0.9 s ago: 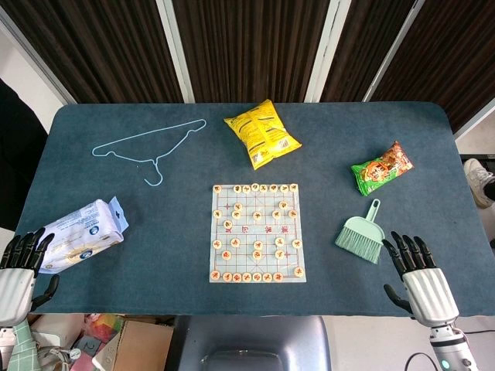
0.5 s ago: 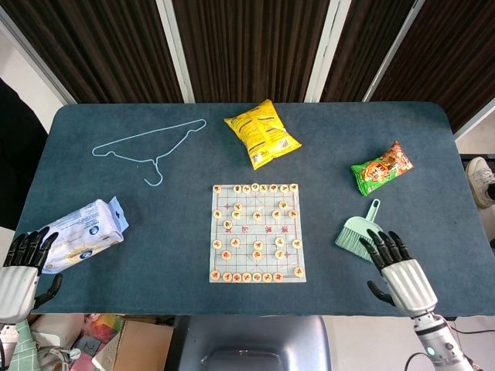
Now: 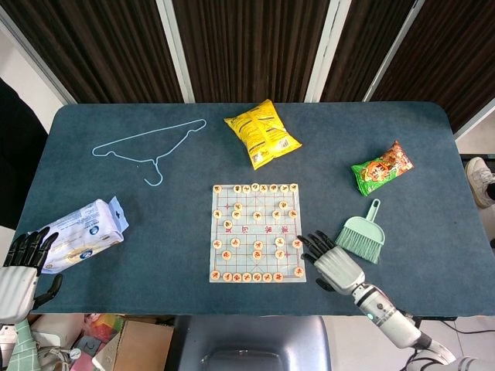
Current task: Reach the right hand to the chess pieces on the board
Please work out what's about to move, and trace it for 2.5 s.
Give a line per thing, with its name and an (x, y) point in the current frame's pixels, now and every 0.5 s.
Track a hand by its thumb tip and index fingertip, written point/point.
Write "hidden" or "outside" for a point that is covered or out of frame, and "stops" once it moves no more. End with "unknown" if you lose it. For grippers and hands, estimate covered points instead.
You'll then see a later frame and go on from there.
right robot hand: (316, 281)/(302, 256) (303, 280)/(292, 261) (302, 278)/(295, 264) (301, 279)/(295, 267) (295, 281)/(288, 270) (295, 280)/(284, 264)

